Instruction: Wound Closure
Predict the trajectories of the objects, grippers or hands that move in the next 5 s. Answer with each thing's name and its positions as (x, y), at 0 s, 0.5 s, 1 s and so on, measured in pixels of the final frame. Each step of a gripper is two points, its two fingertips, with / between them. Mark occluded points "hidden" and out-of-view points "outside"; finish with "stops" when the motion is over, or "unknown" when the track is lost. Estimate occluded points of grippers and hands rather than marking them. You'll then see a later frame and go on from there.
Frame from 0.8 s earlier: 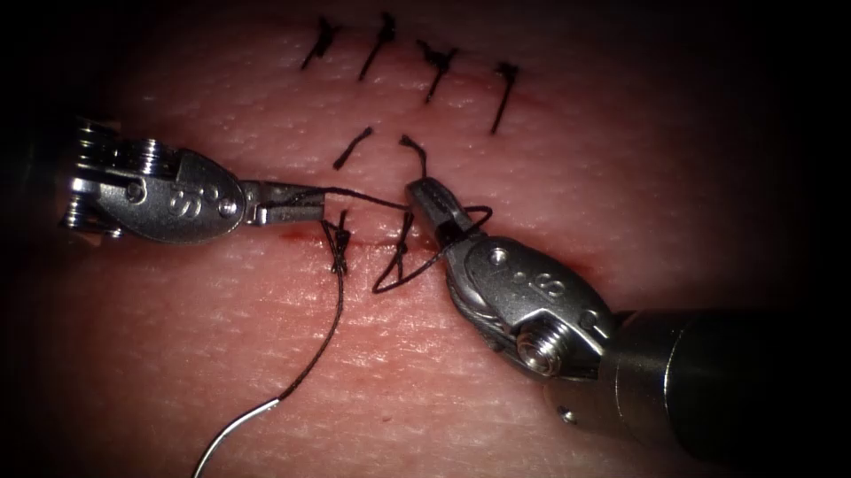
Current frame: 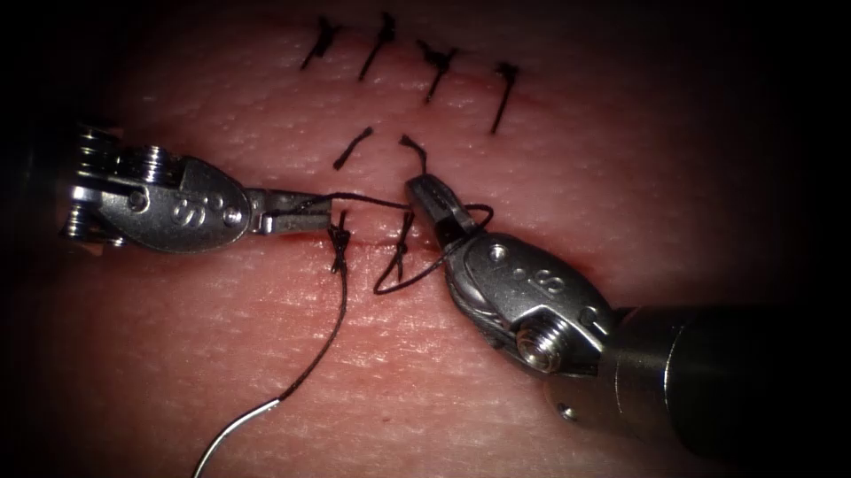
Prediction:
curved suture needle: (230, 432) (230, 432) (230, 432) (230, 432) (230, 432) (230, 432) (230, 432) (230, 432) (230, 432) (233, 405) (256, 376)
black suture thread: (379, 250) (374, 252) (371, 268) (372, 267) (372, 267) (372, 265) (371, 263) (375, 252) (381, 239) (383, 219) (395, 198)
left gripper: (330, 202)/(328, 222) (332, 230)/(330, 250) (338, 284)/(335, 305) (341, 288)/(338, 310) (343, 290)/(340, 313) (343, 287)/(340, 309) (343, 283)/(340, 306) (350, 240)/(348, 260) (360, 186)/(357, 204) (398, 122)/(395, 138) (425, 69)/(422, 84)
right gripper: (411, 183)/(429, 175) (391, 177)/(418, 167) (366, 191)/(448, 165) (369, 184)/(446, 158) (373, 175)/(441, 151) (382, 160)/(428, 144) (392, 145)/(415, 137) (390, 143)/(410, 136) (385, 144)/(406, 137) (397, 164)/(418, 156) (397, 192)/(417, 184)

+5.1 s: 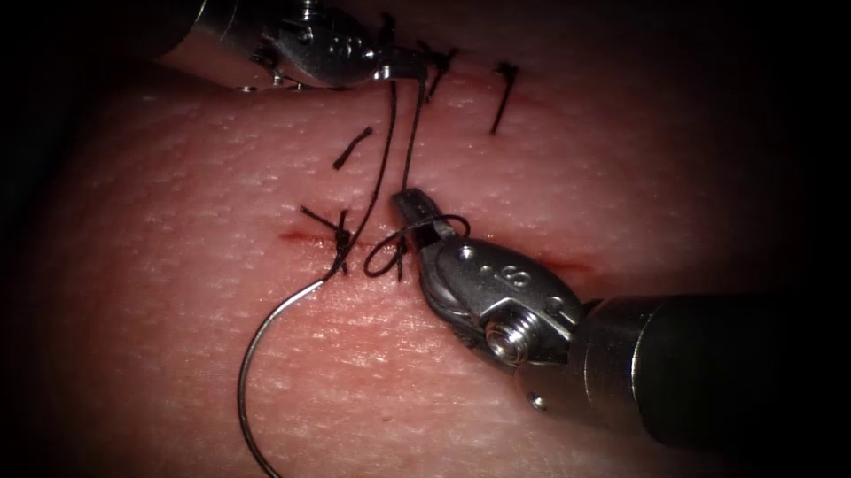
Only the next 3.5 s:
curved suture needle: (262, 370) (300, 339) (321, 282) (335, 223) (339, 158) (345, 121) (353, 103) (359, 88)
black suture thread: (398, 194) (399, 159) (401, 157) (408, 156) (423, 156) (434, 160) (443, 166) (449, 170)
left gripper: (429, 58)/(427, 74) (431, 3)/(428, 16) outside outside outside outside outside outside
right gripper: (396, 198)/(416, 190) (394, 232)/(414, 224) (391, 273)/(410, 265) (388, 306)/(407, 298) (385, 327)/(405, 319) (386, 332)/(406, 324) (388, 324)/(409, 317) (390, 319)/(411, 312)

